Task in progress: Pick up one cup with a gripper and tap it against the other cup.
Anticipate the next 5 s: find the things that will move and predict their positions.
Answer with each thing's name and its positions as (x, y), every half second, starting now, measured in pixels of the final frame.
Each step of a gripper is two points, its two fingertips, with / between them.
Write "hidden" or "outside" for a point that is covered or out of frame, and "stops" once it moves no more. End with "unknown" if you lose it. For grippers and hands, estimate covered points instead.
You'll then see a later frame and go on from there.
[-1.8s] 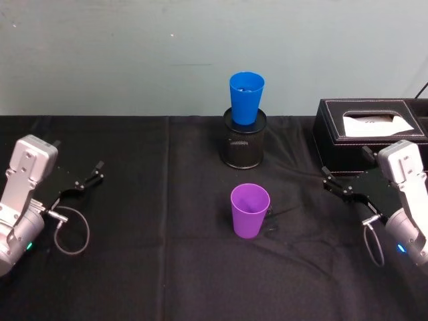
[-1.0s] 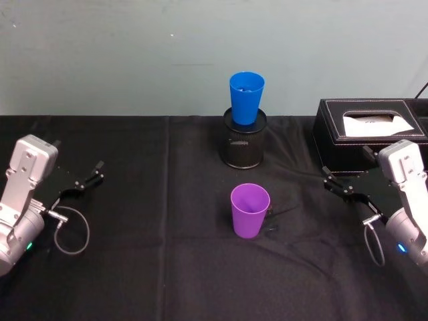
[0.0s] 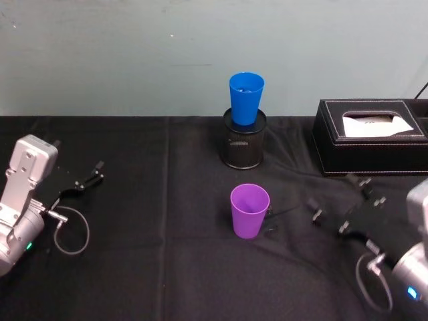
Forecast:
purple plastic cup: (249, 209) (249, 209) (249, 209) (249, 209) (249, 209) (250, 209) (250, 207) (250, 198) (253, 182) (255, 166) (256, 160)
robot's right gripper: (313, 200)/(349, 176) (260, 244)/(291, 213) (246, 224)/(277, 197) (238, 215)/(267, 188) (229, 209)/(258, 182) (229, 209)/(259, 185) (231, 207)/(255, 187) (229, 194)/(252, 175) (235, 159)/(258, 141) stops

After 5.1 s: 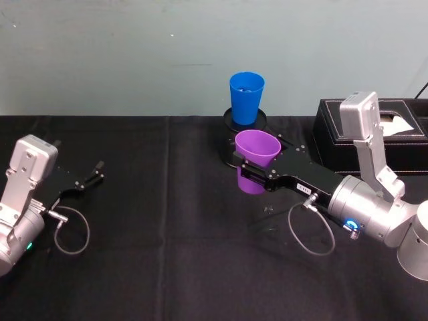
purple plastic cup: (256, 160) (256, 160) (256, 160) (256, 160) (256, 160) (255, 160) (253, 150) (253, 131) (253, 117) (253, 109) (253, 106)
robot's right gripper: (236, 156)/(258, 138) (236, 156)/(258, 138) (236, 156)/(258, 138) (236, 156)/(258, 138) (236, 156)/(258, 138) (236, 156)/(258, 138) (232, 150)/(254, 132) (235, 128)/(256, 111) (235, 112)/(256, 98) (236, 104)/(257, 90) (235, 98)/(256, 85)

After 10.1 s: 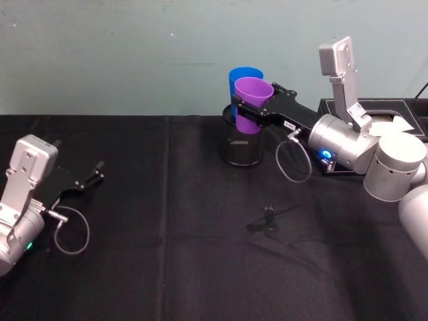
purple plastic cup: (251, 104) (246, 140) (240, 177) (242, 188) (245, 200) (247, 209) (248, 211) (247, 215) stops
robot's right gripper: (235, 99)/(256, 85) (218, 123)/(239, 106) (221, 175)/(241, 154) (229, 199)/(249, 177) (227, 209)/(248, 187) (229, 211)/(250, 190) (229, 211)/(250, 190) (226, 212)/(255, 184) (250, 168)/(285, 143) (281, 161)/(319, 147) (278, 164)/(315, 150)

